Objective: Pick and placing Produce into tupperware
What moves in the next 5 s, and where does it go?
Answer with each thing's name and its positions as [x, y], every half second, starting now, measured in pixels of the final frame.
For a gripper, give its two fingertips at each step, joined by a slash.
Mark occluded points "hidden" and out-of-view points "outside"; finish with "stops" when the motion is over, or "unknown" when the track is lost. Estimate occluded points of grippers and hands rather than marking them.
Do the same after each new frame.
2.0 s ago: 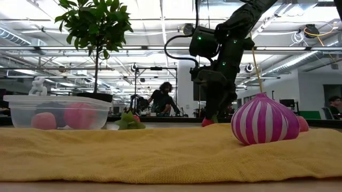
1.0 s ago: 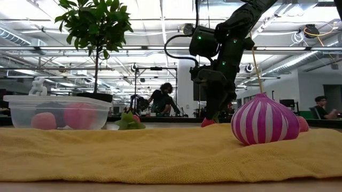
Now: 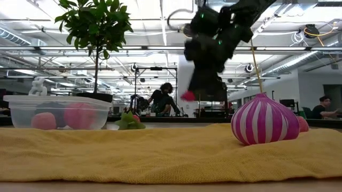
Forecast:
red toy strawberry: [191, 95] [162, 31] [153, 5] hidden hidden hidden hidden hidden [151, 1] stops
robot's left gripper: outside [76, 3]/outside [116, 27]/[121, 13] [138, 25]/[144, 12] [153, 31]/[160, 18] [157, 24]/[162, 10] [160, 14]/outside [159, 15]/outside [159, 15]/outside [160, 12]/[163, 2] [161, 11]/[164, 0]
robot's right gripper: [187, 87]/[189, 92] [162, 18]/[161, 29] outside/[150, 1] outside outside outside outside stops

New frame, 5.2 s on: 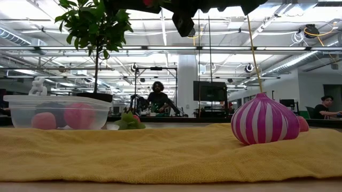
red toy strawberry: [150, 2] [150, 2] [150, 3] [151, 1] [152, 1] [151, 1] [151, 1] [150, 1] [135, 13] [110, 33] [89, 52]
robot's left gripper: [161, 10]/[164, 1] [160, 10]/[163, 0] [160, 11]/[163, 1] [160, 11]/[162, 1] [160, 10]/outside [156, 10]/[159, 0] [155, 10]/[158, 0] [154, 11]/[157, 1] [142, 28]/[144, 20] [126, 39]/[129, 34] [84, 67]/[89, 65]
robot's right gripper: outside outside outside/[151, 1] outside outside outside outside outside outside outside outside

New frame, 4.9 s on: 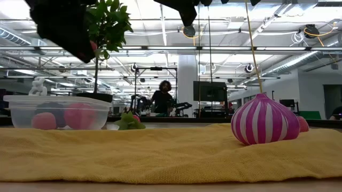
red toy strawberry: [90, 50] [85, 64] [81, 78] [78, 88] [76, 93] [73, 101] [72, 110] [72, 117] stops
clear plastic tupperware: [59, 113] [59, 113] [59, 113] [59, 113] [59, 113] [57, 112] [51, 112] [46, 112] stops
small pink toy peach: [44, 122] [44, 122] [44, 122] [44, 122] [44, 122] [41, 122] [35, 122] [29, 122] stops
dark purple toy fruit: [51, 115] [51, 115] [51, 115] [51, 115] [51, 115] [48, 115] [39, 114] [33, 114] stops
round red toy fruit: [80, 116] [80, 116] [80, 116] [80, 116] [80, 116] [77, 116] [71, 116] [66, 116] stops
robot's left gripper: [90, 61]/[95, 58] [65, 88]/[70, 89] [70, 92]/[76, 93] [72, 94]/[79, 95] [73, 97]/[80, 98] [56, 114]/[64, 115] [61, 113]/[69, 114] [62, 112]/[70, 114] [61, 113]/[69, 114] [61, 112]/[69, 114] [66, 102]/[79, 102]

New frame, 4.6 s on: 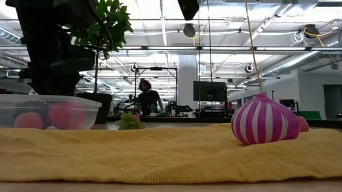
robot's left gripper: [61, 112]/[70, 114] [74, 91]/[86, 89] [65, 33]/[63, 9] outside outside outside outside outside outside outside outside
robot's right gripper: outside outside outside/[165, 8] [177, 24]/[169, 40] [155, 76]/[150, 83] [146, 102]/[142, 103] [161, 112]/[152, 110] [136, 82]/[129, 81] [146, 117]/[134, 112] [142, 117]/[129, 112] [142, 138]/[128, 132]

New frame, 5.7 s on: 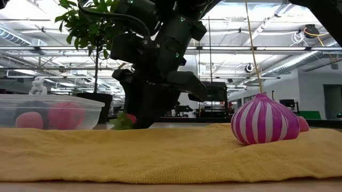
red toy strawberry: [125, 121] [119, 107] [106, 59] [93, 7] hidden hidden hidden hidden hidden hidden hidden
robot's left gripper: outside outside outside outside [70, 3]/outside outside outside outside outside outside outside
robot's right gripper: [136, 137]/[127, 133] [133, 135]/[124, 130] [116, 71]/[112, 70] outside outside outside outside outside outside outside outside

